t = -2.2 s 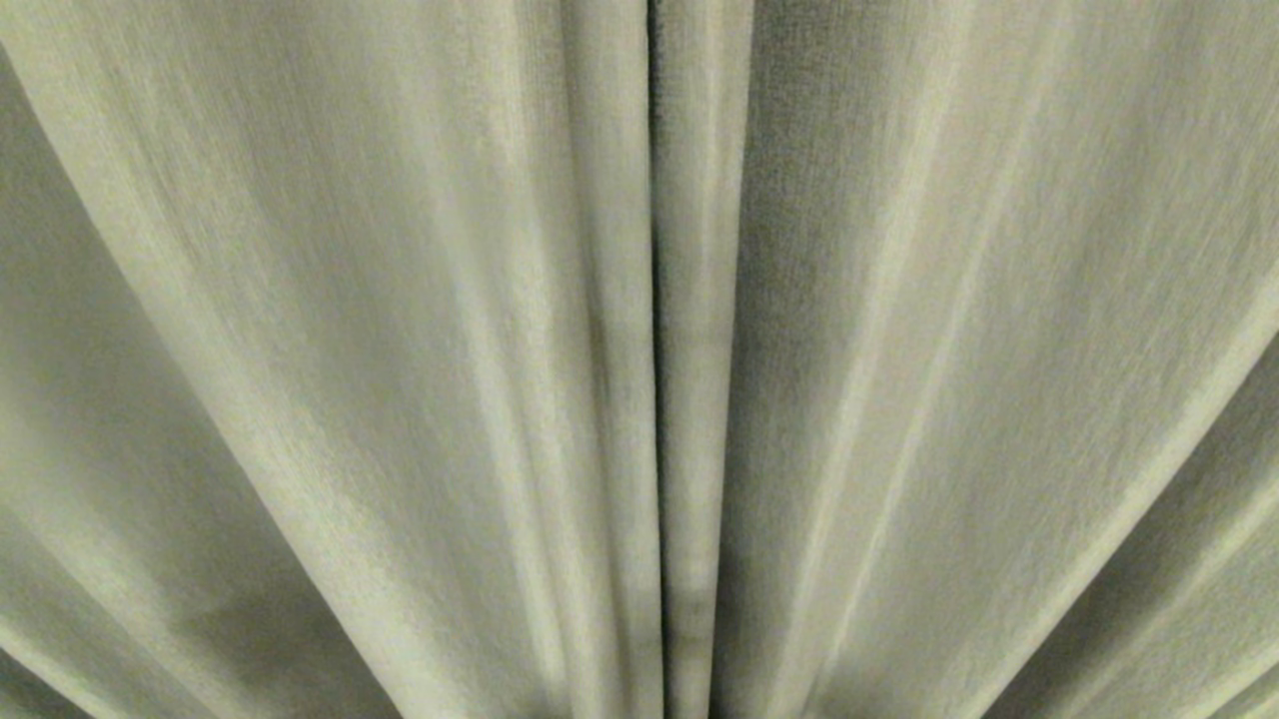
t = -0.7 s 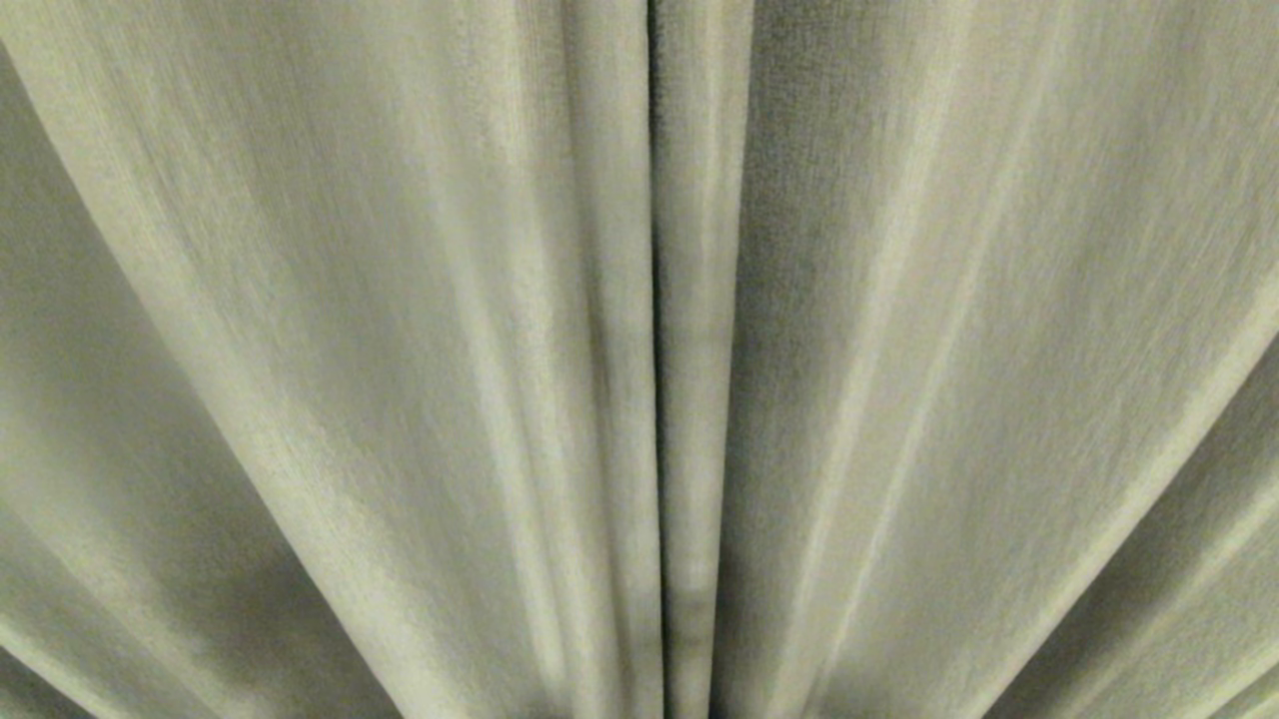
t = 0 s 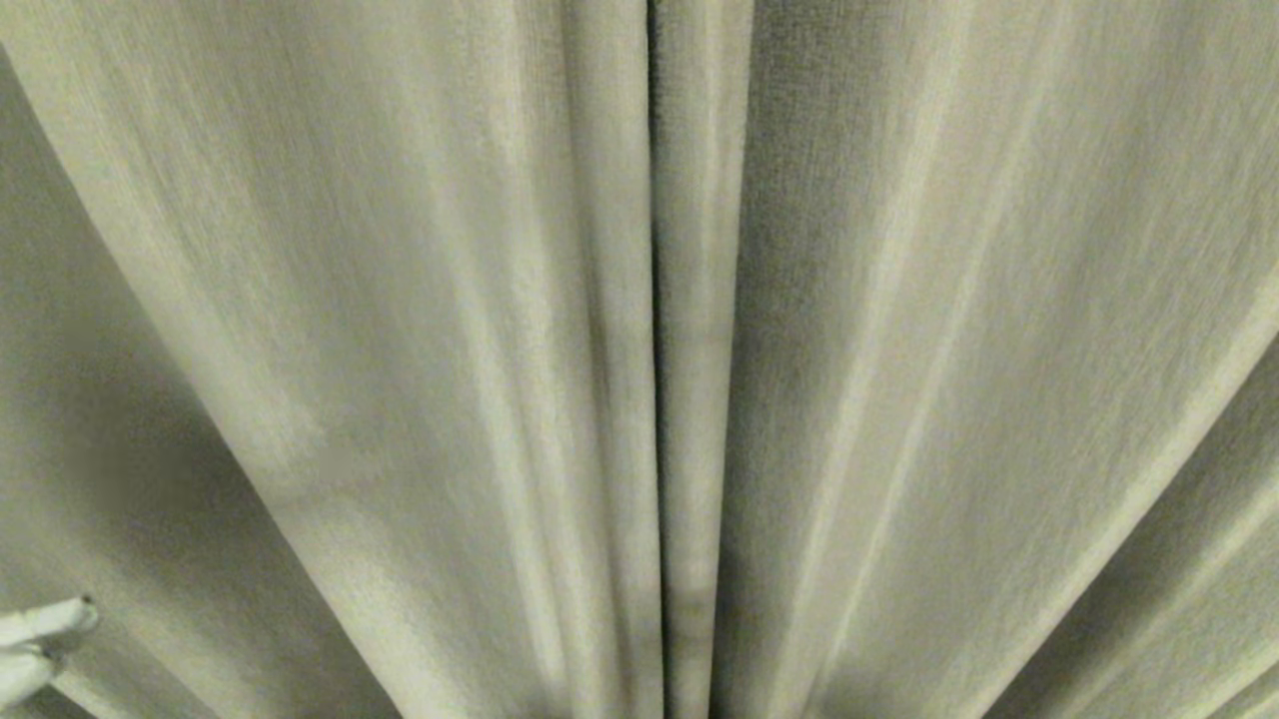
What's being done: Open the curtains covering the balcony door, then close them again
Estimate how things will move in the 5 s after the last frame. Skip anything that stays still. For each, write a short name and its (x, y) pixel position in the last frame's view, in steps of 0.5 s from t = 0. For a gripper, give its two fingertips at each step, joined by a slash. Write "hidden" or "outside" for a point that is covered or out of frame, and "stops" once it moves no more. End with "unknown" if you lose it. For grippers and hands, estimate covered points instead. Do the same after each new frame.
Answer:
robot's left gripper: (46, 632)/(45, 640) (158, 561)/(153, 569) (232, 408)/(188, 484) (333, 256)/(345, 326) (346, 185)/(494, 221) (362, 167)/(536, 206) (417, 174)/(608, 215) (435, 189)/(628, 231) (462, 190)/(641, 225) (487, 189)/(654, 219) (497, 199)/(643, 224)

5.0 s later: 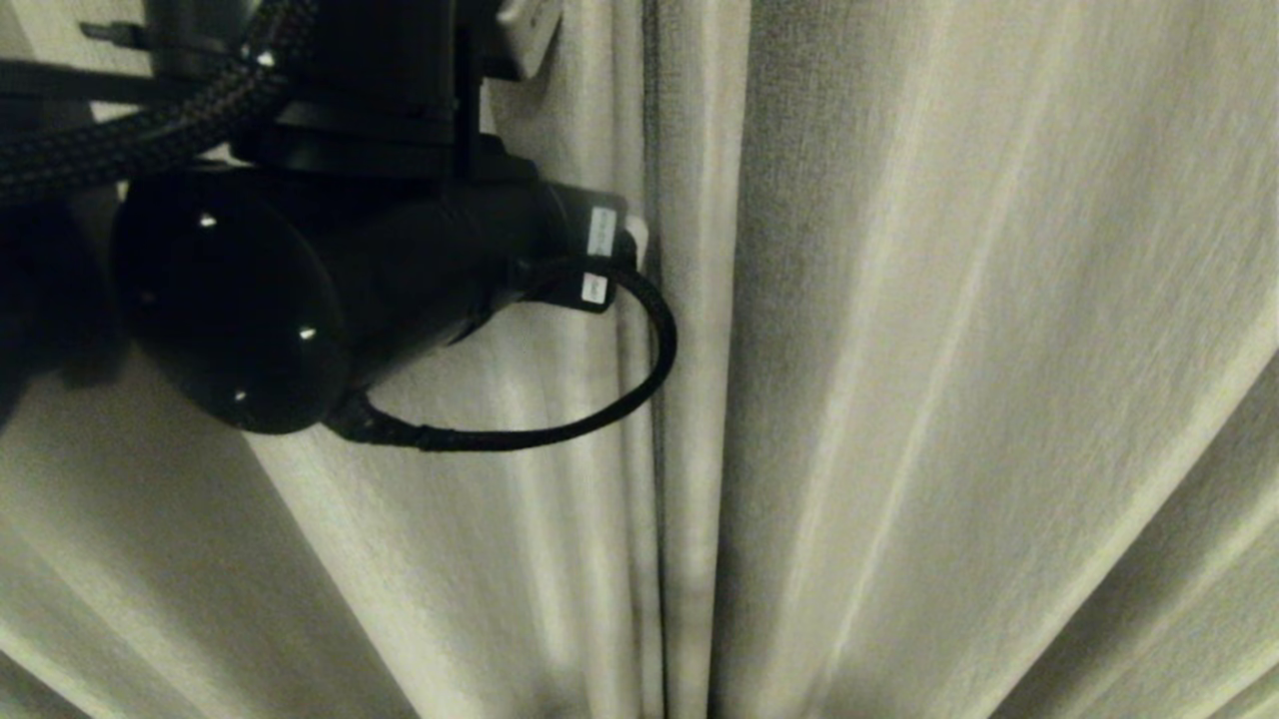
beige curtain: (326, 359) (320, 365) (305, 372) (280, 383) (253, 400) (230, 405) (211, 409) (220, 407) (230, 405) (236, 396) (243, 387)
beige curtain: (967, 359) (961, 357) (948, 355) (930, 353) (925, 352) stops
white sheer curtain: hidden hidden hidden (316, 369) (296, 370) (271, 372) (252, 373) (269, 371) (286, 369) stops
robot's left gripper: (497, 199)/(643, 224) (564, 196)/(571, 197) (518, 157)/(525, 159) (442, 76)/(450, 76) (282, 37)/(290, 37) (194, 55)/(202, 55) (173, 66)/(182, 66) (193, 88)/(202, 88) (247, 104)/(256, 104) (255, 109)/(264, 109) (221, 115)/(309, 115)

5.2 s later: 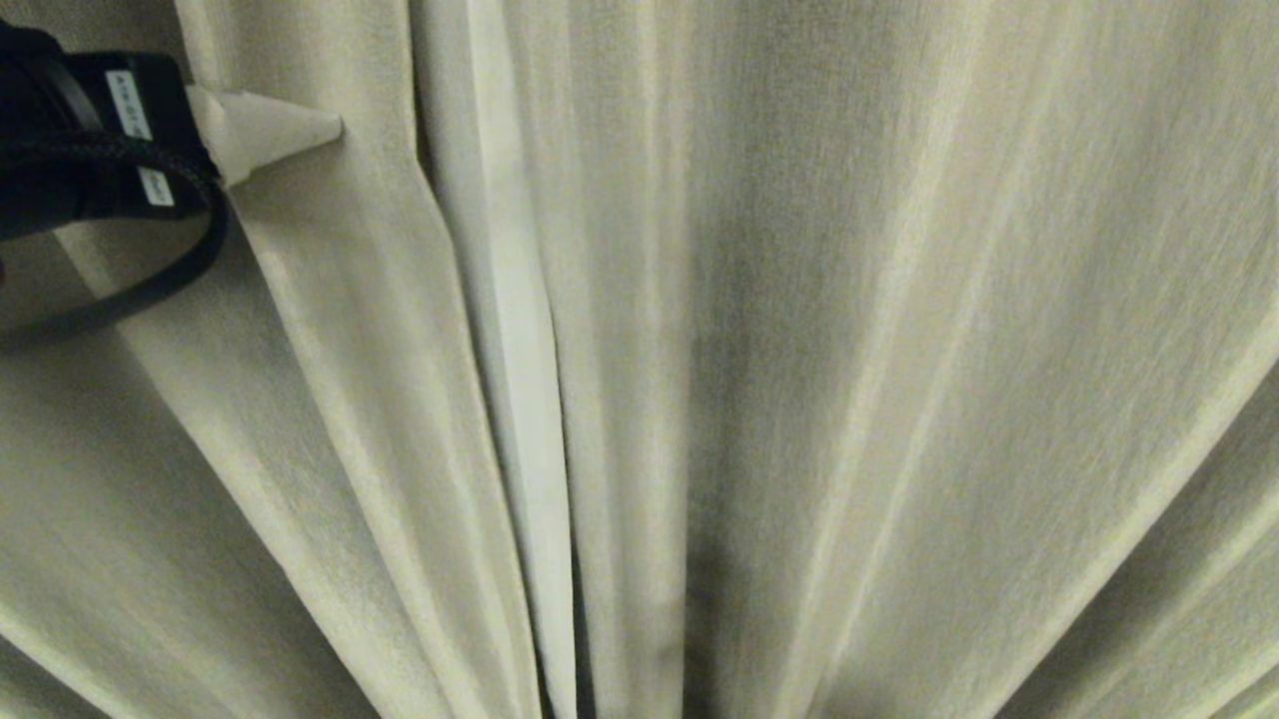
beige curtain: (246, 383) (277, 375) (308, 367) (323, 364) (322, 365) (310, 370) (272, 392) (227, 418) (176, 446) (133, 490) (118, 525)
beige curtain: (917, 352) (932, 353) (947, 355) (962, 357) (962, 356) (950, 355) (939, 354) (928, 352) (910, 352) stops
white sheer curtain: (296, 369) hidden hidden hidden hidden hidden hidden (280, 375) (239, 386) (203, 397) (179, 420)
robot's left gripper: (211, 115)/(326, 116) (266, 72)/(408, 63) (365, 71)/(509, 59) (439, 77)/(581, 68) (477, 93)/(578, 89) (528, 67)/(534, 67) (428, 0)/outside outside outside outside outside

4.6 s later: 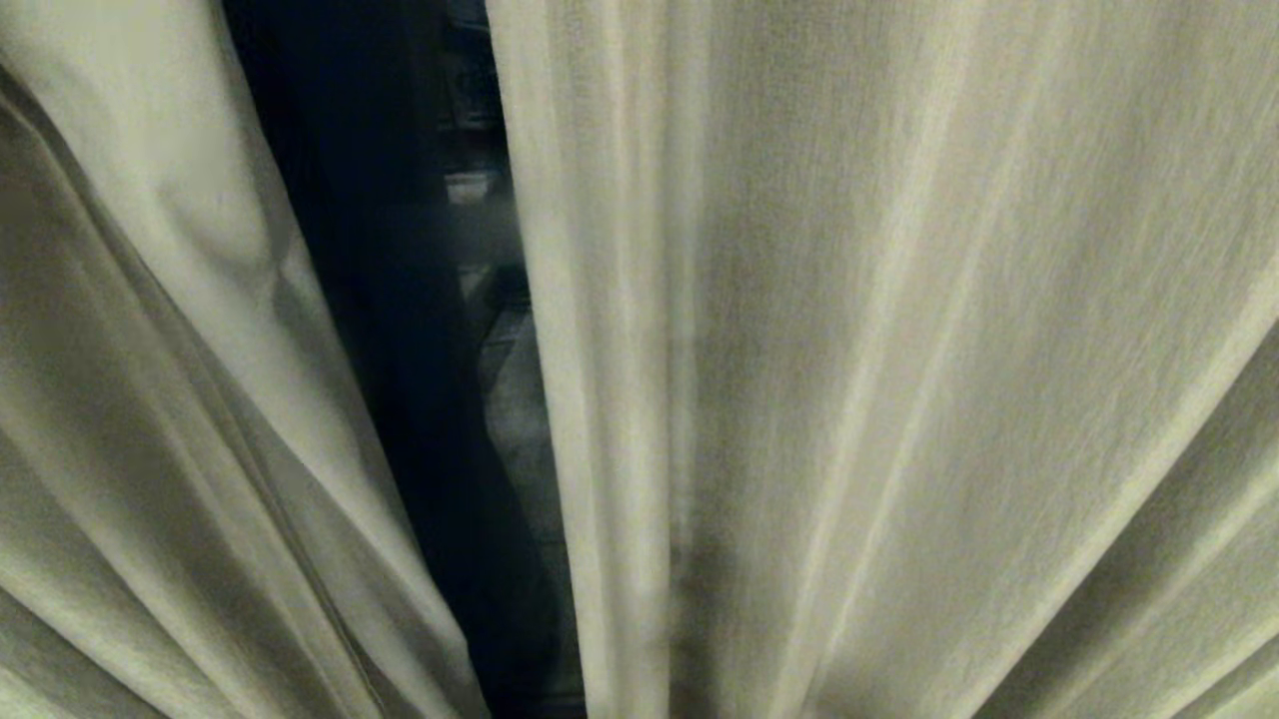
beige curtain: (124, 499) (117, 532) (110, 565) (103, 597) (84, 619) (108, 572) (125, 546) (129, 539) (118, 544) (75, 632) (53, 660)
beige curtain: (911, 352) (915, 353) (918, 354) (926, 356) (993, 365) (1079, 412) (1133, 470) (1157, 506) (1168, 538) (1177, 564) (1200, 619)
white sheer curtain: (196, 399) (175, 425) (154, 451) (134, 475) (132, 469) (147, 422) (188, 401) (216, 389) (221, 387) (194, 400) (174, 408)

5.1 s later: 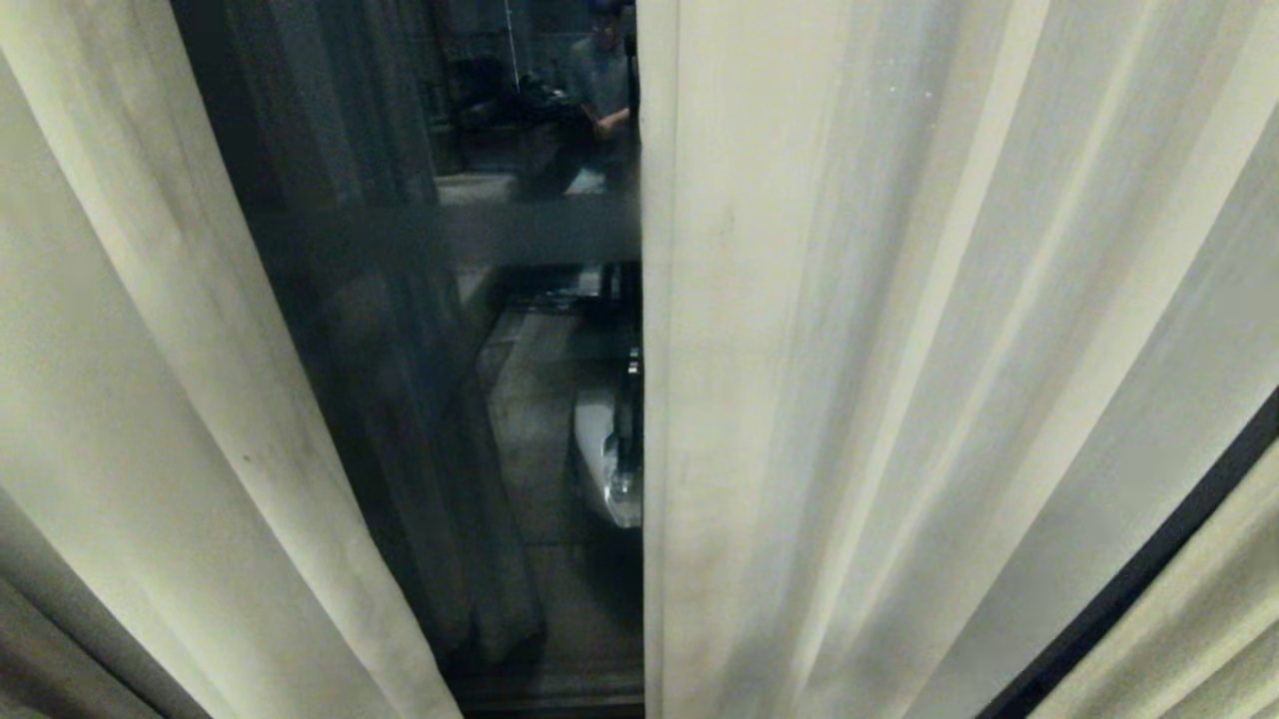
beige curtain: (50, 663) (39, 680) (30, 689) (21, 697) (15, 702) hidden hidden hidden hidden hidden hidden
beige curtain: (1203, 627) (1226, 666) (1239, 679) (1243, 683) (1240, 680) (1249, 690) hidden hidden hidden hidden hidden
white sheer curtain: (172, 409) (186, 401) (212, 387) (221, 387) (215, 391) stops
robot's left gripper: outside outside (104, 644)/(108, 645) outside outside outside stops

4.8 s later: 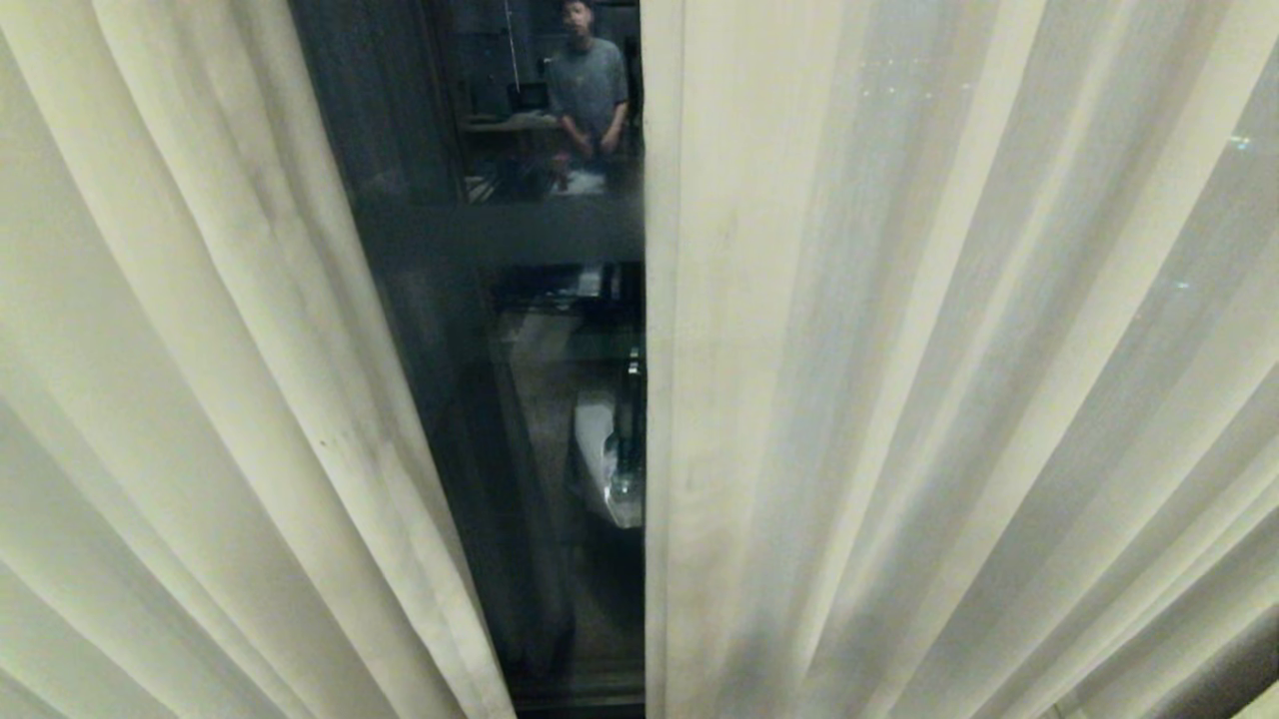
robot's left gripper: outside outside outside outside outside outside (7, 54)/(130, 46) (98, 66)/(228, 59) (169, 54)/(292, 50) (224, 95)/(338, 93) (258, 107)/(298, 106)

